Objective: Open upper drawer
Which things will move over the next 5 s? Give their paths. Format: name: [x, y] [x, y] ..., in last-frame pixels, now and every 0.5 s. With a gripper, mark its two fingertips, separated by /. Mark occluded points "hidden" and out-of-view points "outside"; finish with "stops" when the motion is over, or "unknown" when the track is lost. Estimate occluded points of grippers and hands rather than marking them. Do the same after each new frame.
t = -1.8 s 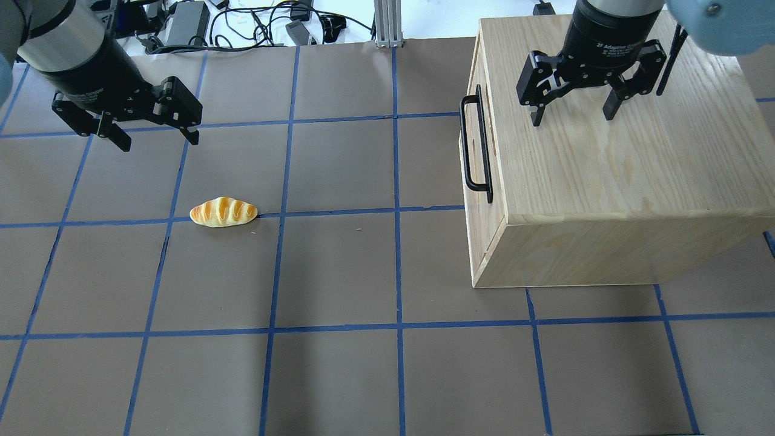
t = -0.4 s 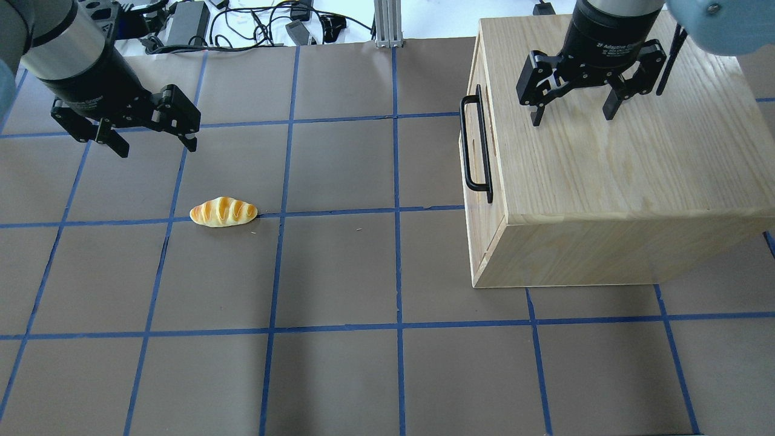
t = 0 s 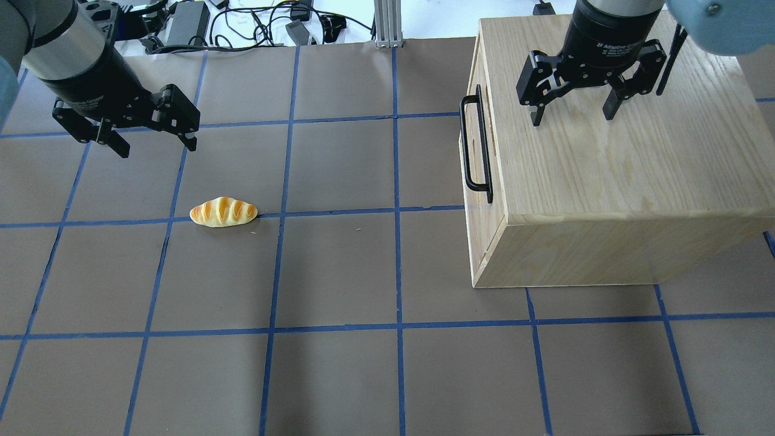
robot's left gripper: [131, 152]/[192, 146] [179, 139]/[238, 134] [255, 130]/[311, 127] [299, 130]/[354, 124] [334, 135]/[387, 124] [361, 137]/[412, 123] [384, 144]/[436, 131] [400, 151]/[453, 137] [410, 154]/[462, 141] [415, 156]/[466, 143] [417, 160]/[468, 148]

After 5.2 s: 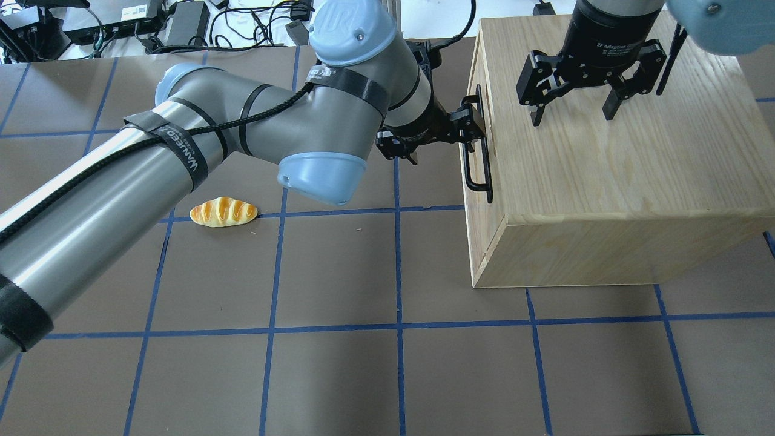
wooden drawer with black handle: [581, 143] [581, 143] [579, 143] [573, 143] [569, 143] [565, 143] [560, 143] [552, 144] [542, 144] [531, 144] [521, 144]
robot's left gripper: [417, 159]/[468, 147] [416, 156]/[467, 145] [415, 157]/[466, 146] [408, 156]/[459, 146] [403, 151]/[454, 143] [401, 149]/[452, 141] [394, 146]/[446, 139] [387, 140]/[437, 135] [374, 136]/[425, 131] [363, 133]/[414, 129] [356, 131]/[407, 128]

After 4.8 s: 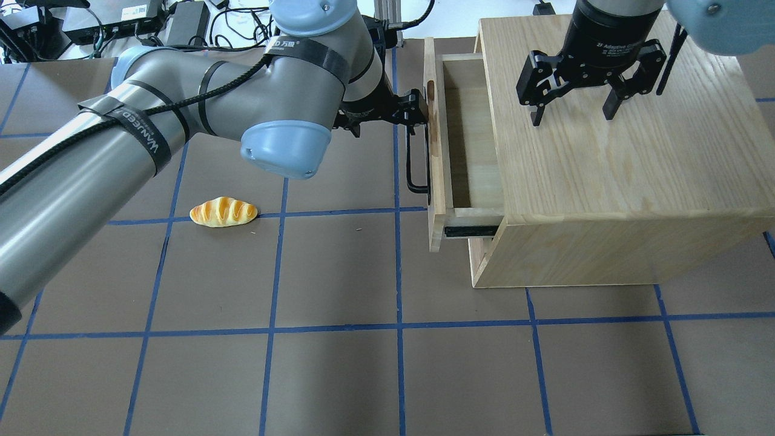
wooden drawer with black handle: [526, 144] [515, 144] [507, 145] [499, 145] [489, 145] [479, 145] stops
robot's left gripper: [360, 132]/[410, 129] [349, 128]/[399, 126] [340, 126]/[390, 124] [332, 124]/[382, 122] [322, 121]/[372, 120] [314, 118]/[364, 117] [310, 116]/[360, 116] [270, 110]/[326, 112] [200, 112]/[259, 108] [152, 122]/[216, 114] [149, 132]/[213, 124]

